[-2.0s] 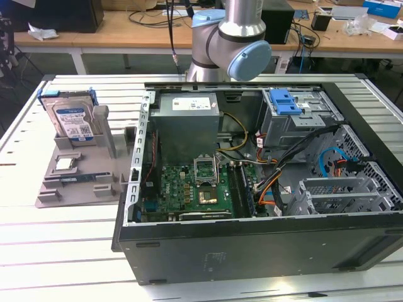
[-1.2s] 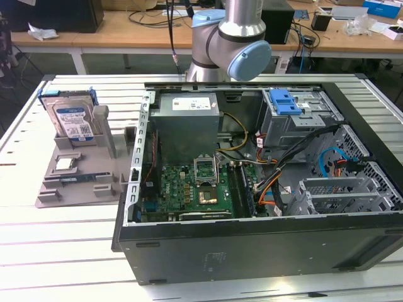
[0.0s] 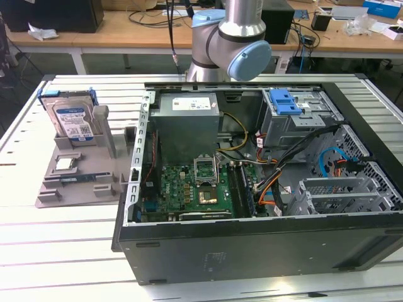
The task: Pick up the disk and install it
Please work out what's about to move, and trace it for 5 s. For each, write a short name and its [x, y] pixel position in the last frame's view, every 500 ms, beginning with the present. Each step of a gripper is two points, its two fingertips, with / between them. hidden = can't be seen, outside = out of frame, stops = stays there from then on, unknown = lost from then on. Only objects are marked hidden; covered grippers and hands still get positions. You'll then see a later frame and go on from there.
gripper: [11, 87]/[11, 87] [11, 87]/[11, 87] [11, 87]/[11, 87] [11, 87]/[11, 87] [12, 86]/[10, 90] [15, 80]/[7, 93] [19, 78]/[11, 90] [24, 75]/[16, 87] [28, 74]/[21, 86] [31, 73]/[24, 84] [35, 72]/[28, 84]

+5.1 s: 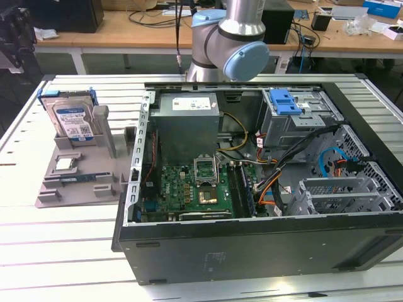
gripper: [35, 72]/[29, 84] [38, 73]/[31, 84] [39, 74]/[33, 86] [42, 79]/[37, 90] [46, 82]/[40, 93] [49, 83]/[44, 94] [53, 86]/[48, 97] [57, 90]/[53, 100] [60, 95]/[56, 105] [62, 99]/[59, 110] [64, 103]/[61, 113]

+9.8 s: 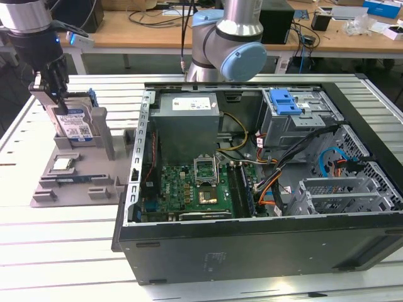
hard disk in blue caddy: [72, 119] [72, 118] [71, 115] [70, 112] [68, 109] [67, 106] [65, 103] [64, 99] [63, 95] [61, 91] [60, 86]
gripper: [65, 107]/[62, 114] [66, 107]/[62, 114] [64, 102]/[60, 110] [63, 99]/[59, 107] [61, 96]/[58, 104] [60, 93]/[57, 100] [58, 89]/[55, 96] [56, 83]/[53, 90] [54, 77]/[50, 84] [53, 73]/[48, 80] [51, 69]/[47, 76]

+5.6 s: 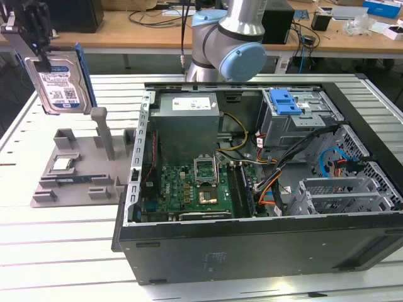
hard disk in blue caddy: [59, 81] [57, 78] [56, 75] [55, 72] [53, 67] [51, 63] [49, 57] [47, 52] [45, 47] [43, 43] [41, 36]
gripper: [50, 65]/[45, 72] [48, 61]/[44, 68] [47, 58]/[43, 65] [45, 54]/[41, 60] [44, 49]/[39, 56] [42, 44]/[37, 50] [40, 39]/[35, 46] [38, 34]/[33, 41] [35, 28]/[30, 34] [34, 23]/[28, 29] [31, 17]/[25, 22]

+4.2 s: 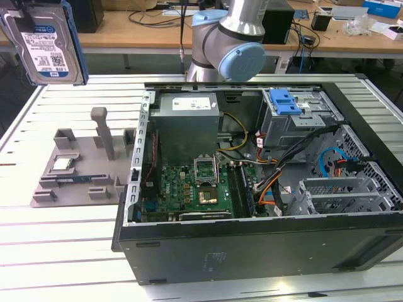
hard disk in blue caddy: [45, 45] [42, 40] [40, 34] [37, 28] [35, 21] [37, 20] [42, 20] [55, 20] [64, 20] [74, 20] [89, 20]
gripper: [35, 26]/[29, 32] [33, 21]/[27, 27] [30, 14]/[24, 20] [26, 5]/[20, 10] outside/[18, 4] outside/[18, 3] outside/[26, 4] outside/[39, 4] outside/[50, 4] outside/[60, 4] outside/[76, 4]

